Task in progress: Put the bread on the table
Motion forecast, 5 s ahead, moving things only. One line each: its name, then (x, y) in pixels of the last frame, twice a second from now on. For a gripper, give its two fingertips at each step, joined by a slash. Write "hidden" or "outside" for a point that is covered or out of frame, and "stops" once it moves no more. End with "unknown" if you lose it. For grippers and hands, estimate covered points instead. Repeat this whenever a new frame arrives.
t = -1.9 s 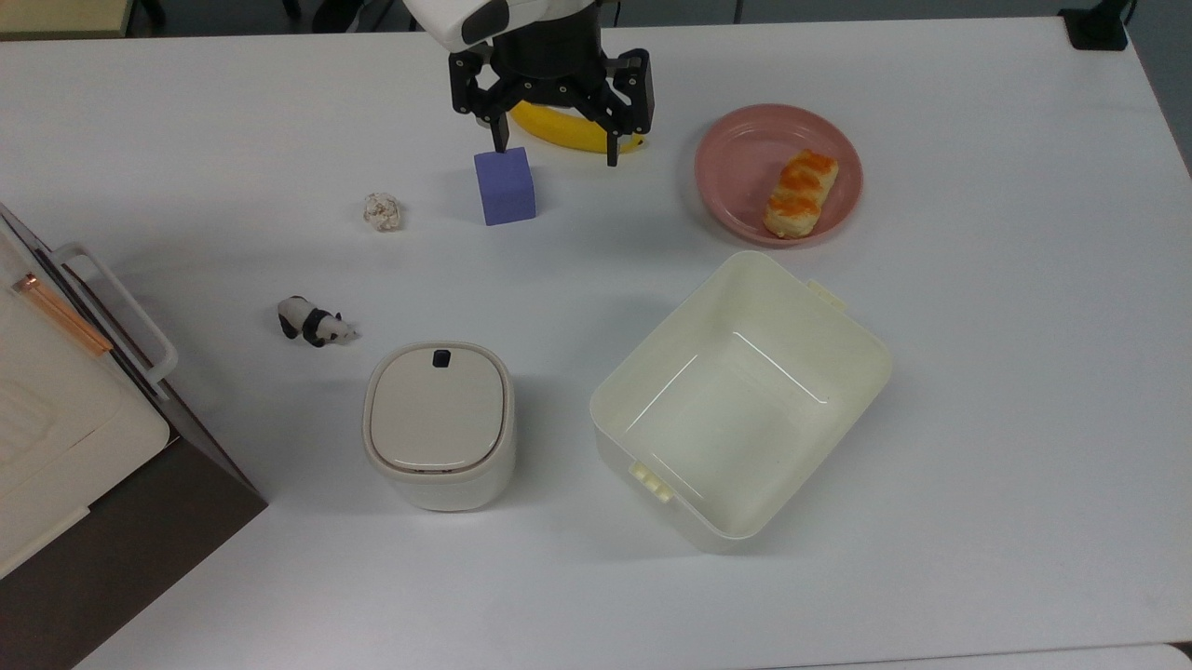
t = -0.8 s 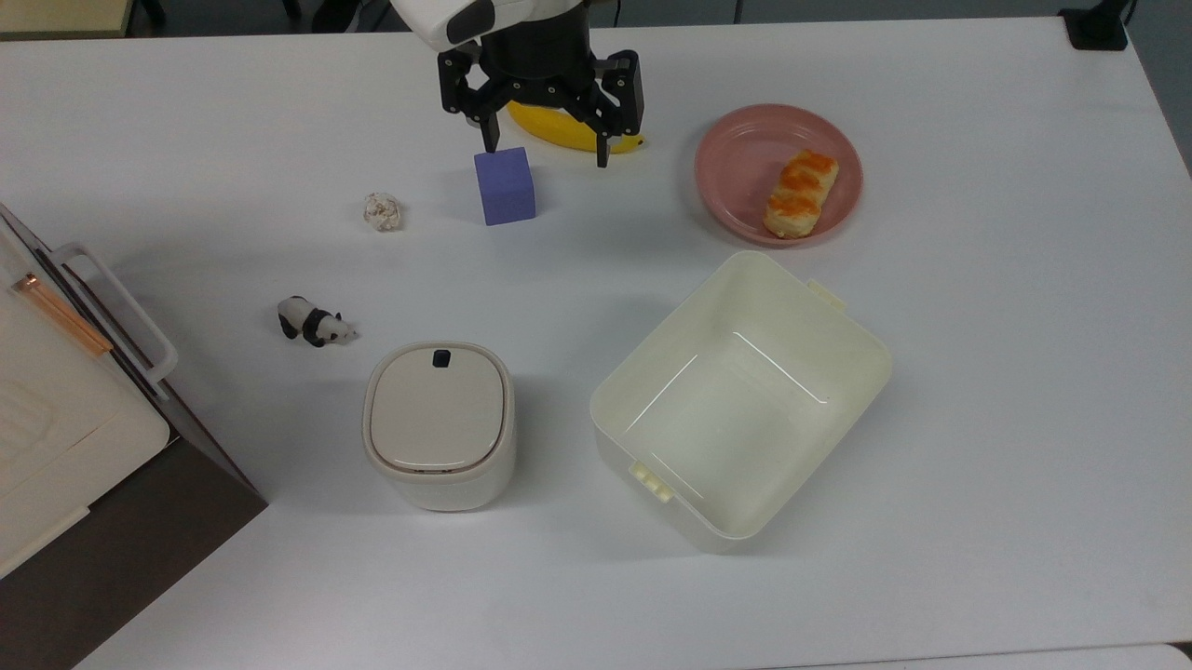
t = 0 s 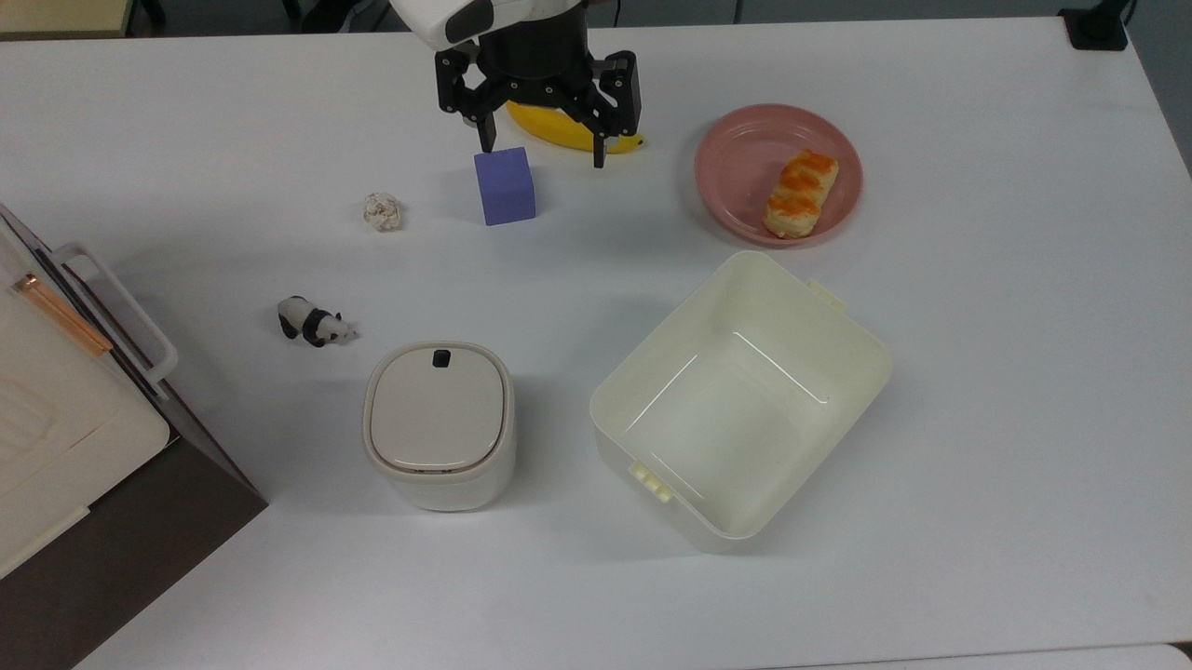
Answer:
gripper: (493, 145)/(595, 159) (490, 145)/(592, 160) (493, 145)/(595, 160) (615, 144)/(716, 146) (730, 124)/(823, 119) (798, 105)/(886, 96) (806, 149)/(888, 143) (785, 159)/(862, 154) (767, 170)/(842, 167) (760, 181)/(834, 180) (765, 185)/(828, 184)

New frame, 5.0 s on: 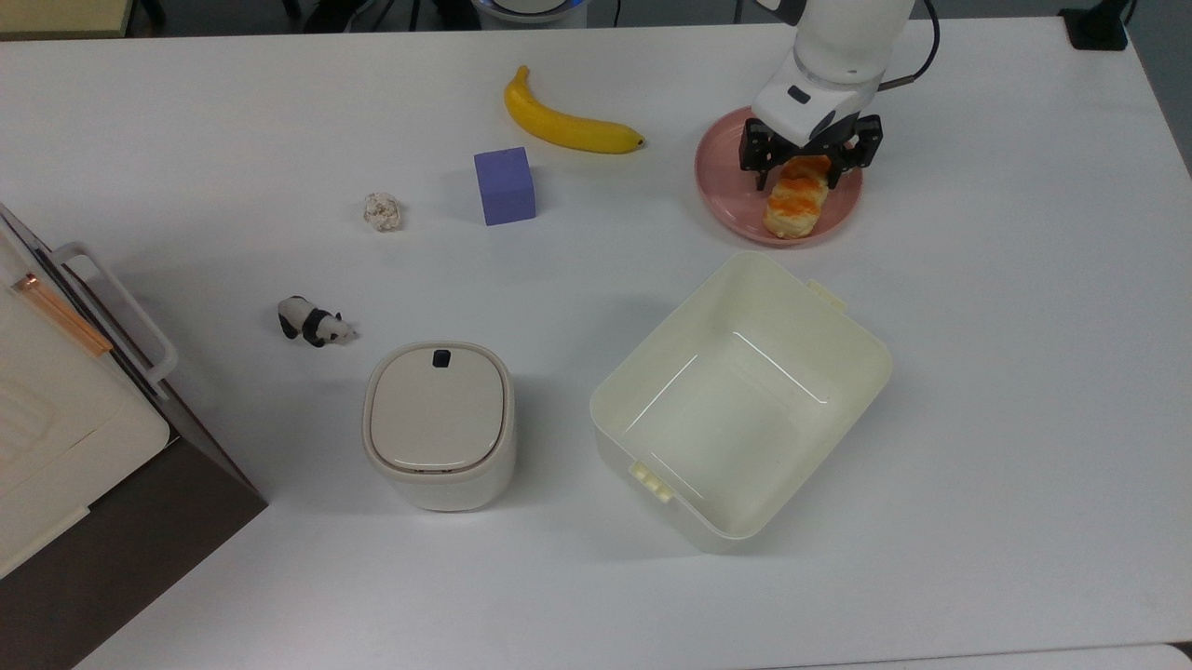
golden bread roll: (801, 194) (795, 195) (790, 200) (778, 218) (721, 236) (647, 246) (609, 230) (559, 234) (529, 246) (512, 259) (509, 262)
pink plate: (778, 175) (774, 176) (770, 181) (773, 197) stops
translucent plastic box: (739, 400) (739, 400) (739, 400) (739, 400) (715, 426) (691, 440) stops
gripper: (763, 184)/(830, 183) (776, 189)/(818, 188) (779, 193)/(810, 192) (770, 210)/(804, 211) (715, 227)/(752, 231) (630, 237)/(666, 243) (607, 211)/(644, 215) (548, 218)/(585, 223) (513, 232)/(551, 238) (492, 230)/(559, 240) (470, 228)/(556, 242)

